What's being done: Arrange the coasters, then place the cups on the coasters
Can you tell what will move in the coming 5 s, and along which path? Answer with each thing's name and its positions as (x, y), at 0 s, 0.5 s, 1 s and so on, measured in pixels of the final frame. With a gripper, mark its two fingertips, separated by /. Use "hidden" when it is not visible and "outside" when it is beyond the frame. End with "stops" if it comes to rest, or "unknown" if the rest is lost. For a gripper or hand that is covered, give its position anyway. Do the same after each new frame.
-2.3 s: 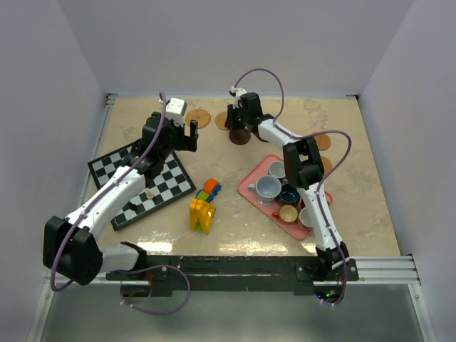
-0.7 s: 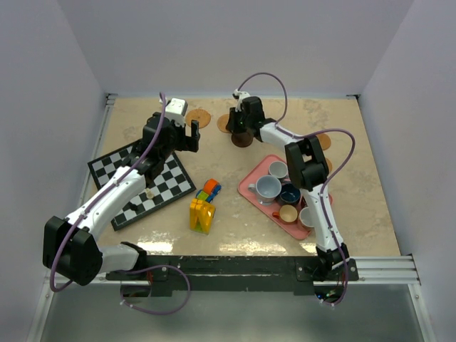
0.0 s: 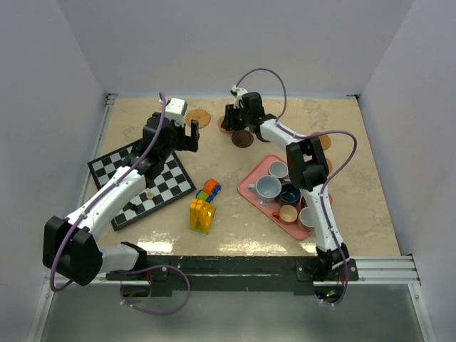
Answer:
dark brown coaster: (242, 138) (242, 138) (242, 138) (243, 138) (246, 140) (247, 141) (248, 143) stops
robot's right gripper: (222, 126)/(228, 124) (234, 128)/(240, 127) (239, 136)/(245, 135) (242, 141)/(248, 140) (244, 145)/(250, 145) (244, 147)/(250, 146) (243, 149)/(249, 148) (240, 147)/(248, 146) (245, 138)/(256, 137) (253, 131)/(273, 129) (259, 131)/(279, 128)

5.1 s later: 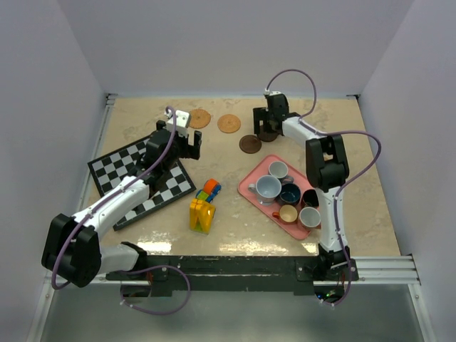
dark brown coaster: (266, 133) (266, 133) (267, 134) (267, 134) (270, 136) (277, 138) (283, 141) stops
robot's right gripper: (258, 130)/(279, 128) (259, 130)/(278, 129) (267, 136)/(285, 136) (272, 137)/(284, 137) (279, 138)/(289, 138) (287, 140)/(295, 141) (293, 143)/(299, 144) (294, 145)/(300, 146) (293, 145)/(302, 146) (291, 138)/(302, 139) (305, 143)/(321, 146)

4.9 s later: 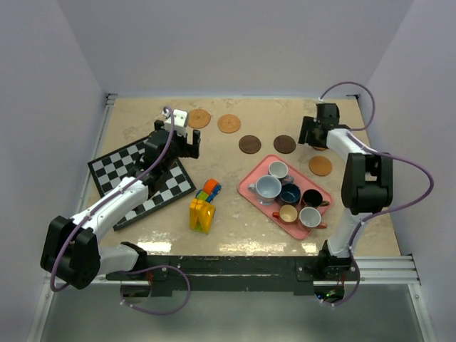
light wooden coaster: (320, 166) (320, 166) (320, 165) (315, 163) (307, 160) (304, 159) (304, 159) (304, 159) (304, 159) (307, 159) (309, 159)
robot's right gripper: (303, 142)/(319, 145) (317, 160)/(334, 166) (321, 165)/(332, 170) (318, 163)/(327, 166) (307, 158)/(315, 161) (311, 158)/(317, 161) (314, 159)/(317, 160) (315, 159)/(317, 160) (316, 159)/(318, 160) (319, 160)/(321, 161) (320, 160)/(323, 161)

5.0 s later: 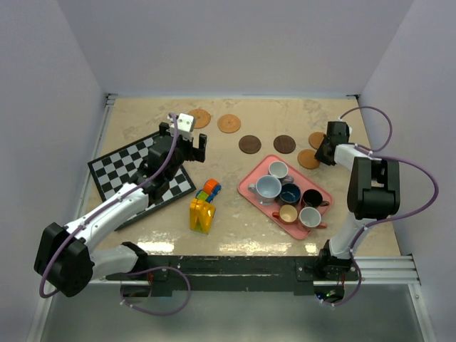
light wooden coaster: (319, 141) (319, 141) (319, 141) (320, 140) (320, 139) (321, 140) (323, 142) (324, 142) (324, 142) (325, 144) (335, 156)
robot's right gripper: (320, 160)/(323, 161) (316, 160)/(330, 166) (313, 136)/(334, 144) (311, 139)/(332, 145) (310, 138)/(330, 143) (318, 147)/(338, 155) (325, 155)/(342, 161) (311, 129)/(332, 133) (314, 137)/(335, 140) (316, 139)/(337, 142) (327, 156)/(346, 162)

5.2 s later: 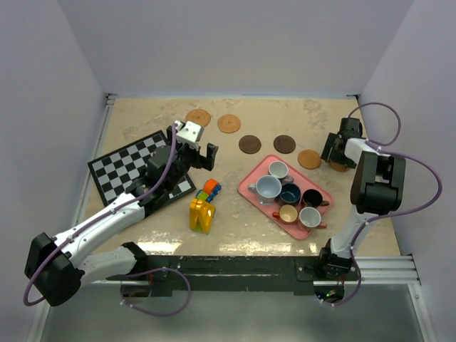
light wooden coaster: (340, 162) (343, 167) (343, 168) (344, 168) (346, 171) (348, 176) (348, 176) (348, 175) stops
robot's right gripper: (328, 161)/(347, 166) (327, 167)/(346, 173) (335, 152)/(348, 157) (340, 157)/(347, 160) (341, 158)/(348, 161) (341, 166)/(347, 169) (341, 166)/(347, 169) (339, 163)/(344, 166) (338, 162)/(342, 164) (341, 160)/(345, 162) (343, 149)/(352, 154)

